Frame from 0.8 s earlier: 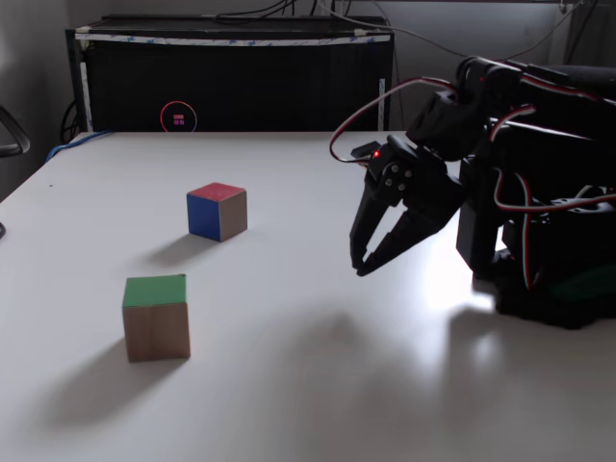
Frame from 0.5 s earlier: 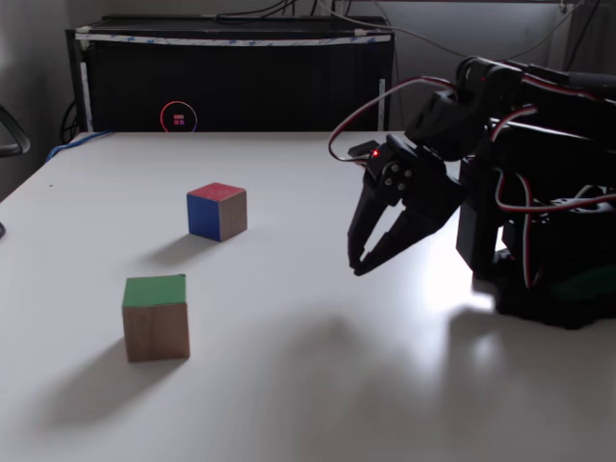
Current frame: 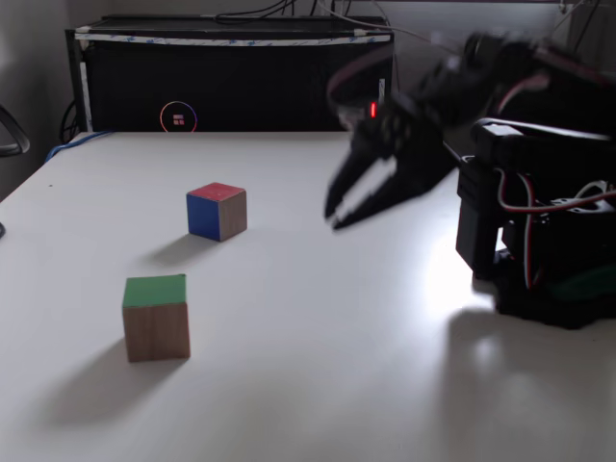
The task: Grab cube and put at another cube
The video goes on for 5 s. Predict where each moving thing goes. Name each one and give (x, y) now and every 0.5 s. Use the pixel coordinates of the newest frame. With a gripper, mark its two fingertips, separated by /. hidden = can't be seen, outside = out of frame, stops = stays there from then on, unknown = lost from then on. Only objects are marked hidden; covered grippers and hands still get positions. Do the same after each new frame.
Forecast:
green-topped wooden cube: (157, 318) (157, 318) (157, 318) (157, 318) (157, 318) (157, 318) (162, 317) (160, 301) (184, 214) (209, 126) (210, 139)
gripper: (335, 232)/(332, 229) (260, 196)/(221, 177) (233, 231)/(155, 210) (219, 271)/(136, 260) (207, 290)/(126, 283) (199, 309)/(117, 305) (192, 324)/(122, 321) (187, 315)/(132, 310) (197, 166)/(151, 146) (229, 144)/(193, 126) (238, 171)/(202, 157)

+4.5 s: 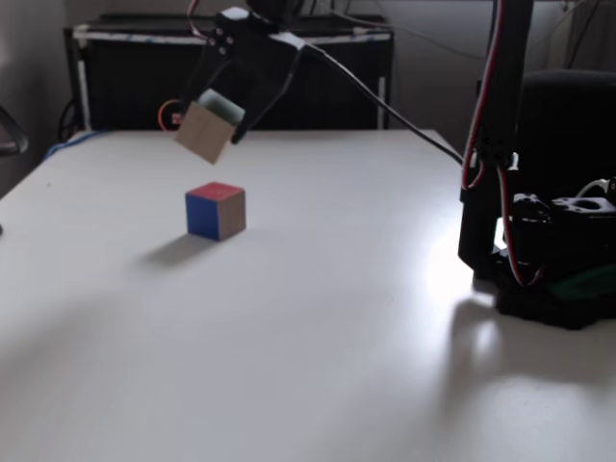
green-topped wooden cube: (209, 126) (210, 139) (211, 153) (212, 164) (215, 167) stops
gripper: (229, 144)/(193, 126) (238, 171)/(202, 157) (233, 177)/(199, 164) (233, 179)/(196, 166) (238, 177)/(193, 163) (248, 166)/(192, 150) (286, 147)/(219, 121) (312, 219)/(273, 189) (322, 247)/(322, 247) (363, 281)/(363, 281) (362, 279)/(362, 279)

